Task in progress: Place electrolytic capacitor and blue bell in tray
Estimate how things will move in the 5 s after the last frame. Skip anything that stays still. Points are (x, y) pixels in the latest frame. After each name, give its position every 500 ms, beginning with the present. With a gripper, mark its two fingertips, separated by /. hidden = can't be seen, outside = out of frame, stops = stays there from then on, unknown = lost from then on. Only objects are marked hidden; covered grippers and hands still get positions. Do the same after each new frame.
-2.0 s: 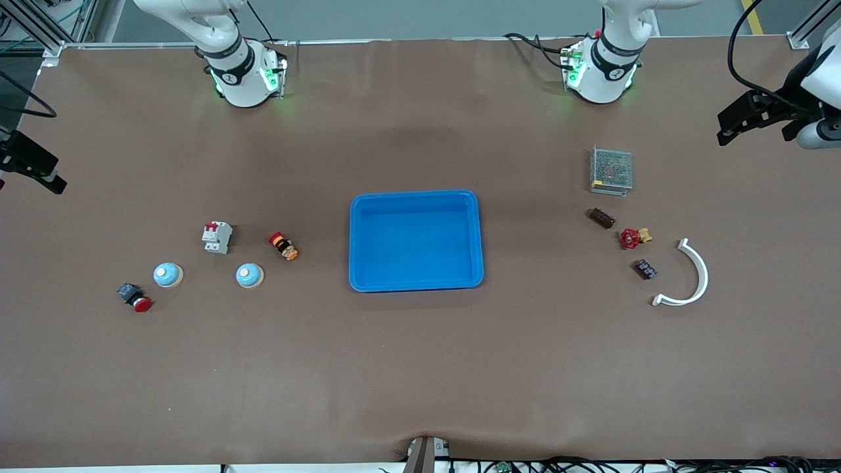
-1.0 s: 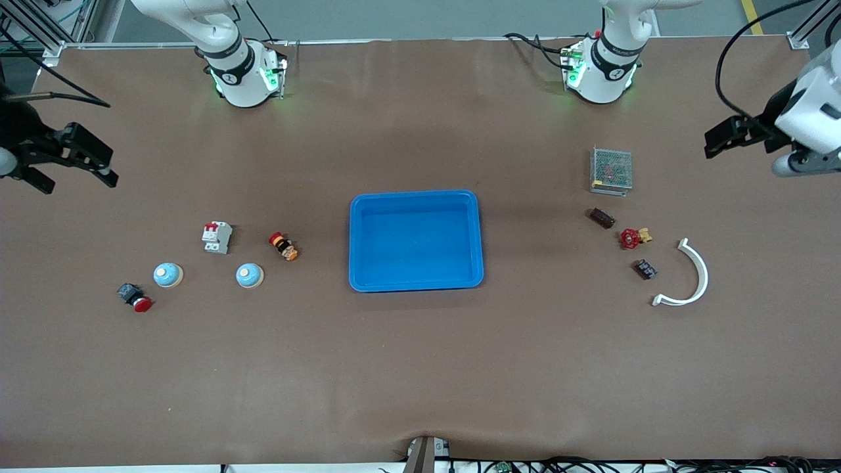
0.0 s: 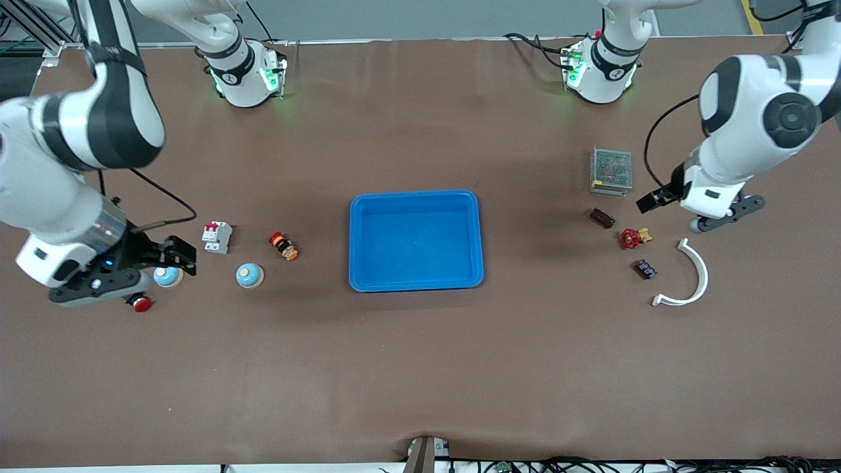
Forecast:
dark brown electrolytic capacitor: (602, 218) (602, 218) (602, 218) (602, 218) (595, 222) (587, 227) (565, 233) (514, 236) (470, 235) hidden hidden
robot's left gripper: (643, 210)/(679, 193) (614, 221)/(641, 199) (603, 229)/(622, 205) (596, 230)/(610, 210) (596, 226)/(605, 212) (593, 229)/(599, 220) (563, 240)/(567, 231) (506, 245)/(510, 234) (465, 246)/(466, 235) (450, 234)/(451, 223) (451, 232)/(452, 221)
robot's right gripper: (146, 284)/(193, 272) (178, 287)/(219, 273) (196, 282)/(232, 267) (210, 284)/(244, 268) (221, 284)/(254, 268) (228, 286)/(260, 270) (231, 286)/(263, 270) (232, 284)/(263, 269) stops

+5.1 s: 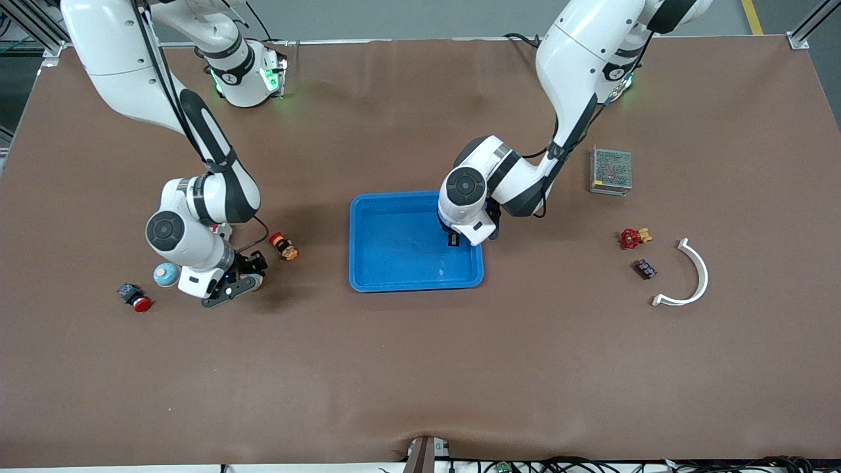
light blue bell: hidden (279, 264) (320, 247) (356, 235) (376, 228) (385, 225) stops
black electrolytic capacitor: (645, 269) (645, 269) (645, 269) (645, 269) hidden (645, 269) (645, 269) (645, 269) (644, 271) (633, 278) (615, 286)
robot's left gripper: (451, 232)/(452, 221) (450, 241)/(451, 213) (465, 248)/(468, 214) (523, 260)/(533, 224) (597, 275)/(613, 241) (632, 282)/(649, 250) (639, 287)/(655, 256) (641, 282)/(655, 258) (642, 276)/(648, 266) (635, 284)/(642, 274) (610, 296)/(616, 285)
robot's right gripper: (239, 284)/(261, 273) (254, 272)/(278, 266) (310, 244)/(335, 244) (343, 232)/(368, 234) (364, 232)/(388, 233) (370, 227)/(393, 228) (376, 225)/(398, 226) (371, 225)/(402, 225) (362, 216)/(397, 216) (290, 238)/(328, 231) (216, 267)/(253, 250)

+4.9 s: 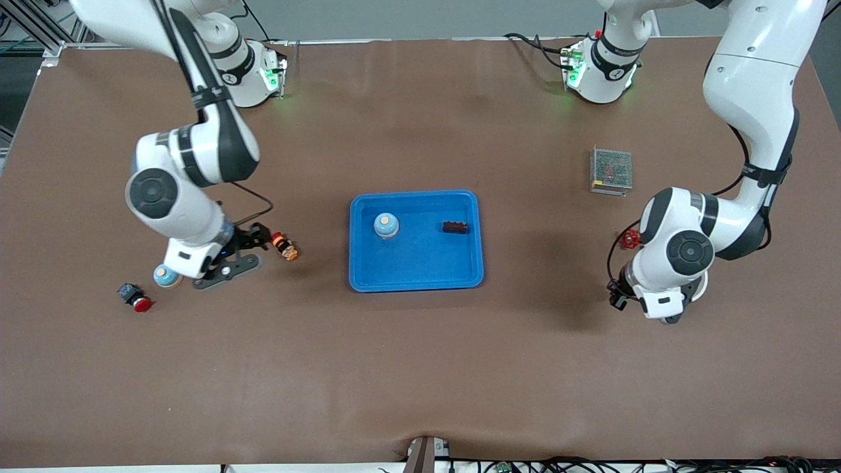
black electrolytic capacitor: (620, 285) (590, 290) (548, 291) (499, 276) (466, 264) (451, 259) stops
robot's left gripper: (616, 294)/(623, 284) (585, 299)/(591, 288) (543, 301)/(547, 289) (496, 283)/(499, 271) (459, 264)/(461, 252) (450, 262)/(452, 251) (452, 273)/(457, 247) (476, 283)/(487, 248) (519, 287)/(539, 253) (564, 281)/(594, 251) (614, 268)/(654, 242)
robot's right gripper: (227, 263)/(265, 247) (183, 280)/(219, 258) (152, 286)/(187, 262) (138, 286)/(170, 261) (142, 288)/(172, 263) (144, 289)/(173, 264) (146, 289)/(174, 264) (153, 288)/(180, 264) (156, 286)/(183, 262) (158, 286)/(185, 262) (163, 283)/(182, 267)

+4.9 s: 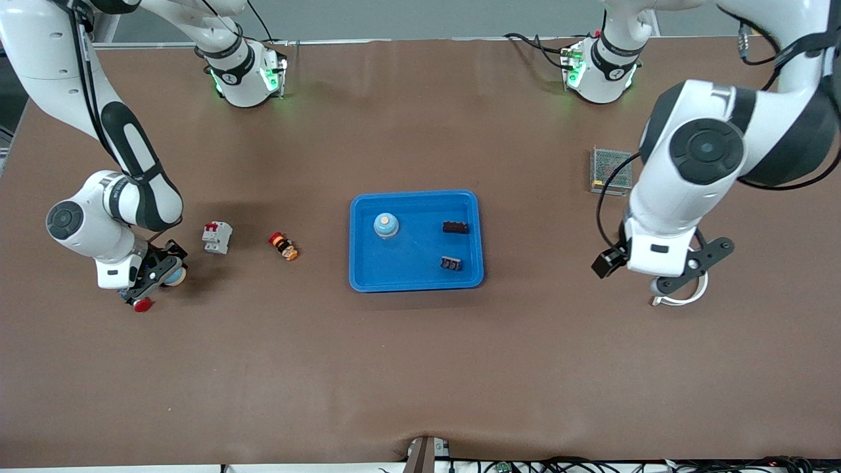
light blue bell: (173, 275) (174, 275) (178, 276) (195, 278) (244, 275) (302, 265) (354, 257) (376, 256) (385, 258) stops
robot's left gripper: (606, 272)/(644, 245) (646, 251)/(694, 231) (693, 218)/(747, 205) (719, 181)/(777, 173) stops
robot's right gripper: (163, 283)/(183, 266) (164, 284)/(183, 267) (165, 288)/(184, 270) (183, 286)/(206, 271) (235, 279)/(260, 271) (290, 267)/(316, 264) (350, 252)/(376, 253) (364, 256)/(389, 258) (374, 257)/(398, 259) stops

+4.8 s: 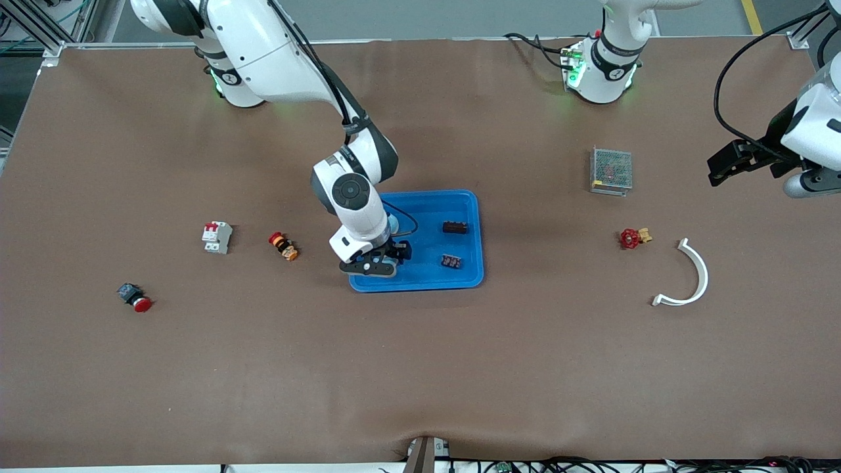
robot's right gripper: (371, 259)/(401, 261) (368, 259)/(402, 261) (358, 235)/(394, 238) (326, 201)/(367, 204) (250, 165)/(298, 165) (172, 175)/(221, 170) (104, 186)/(155, 181) (49, 187)/(102, 183) (22, 186)/(78, 185) (14, 185)/(70, 185) (13, 185)/(69, 184)

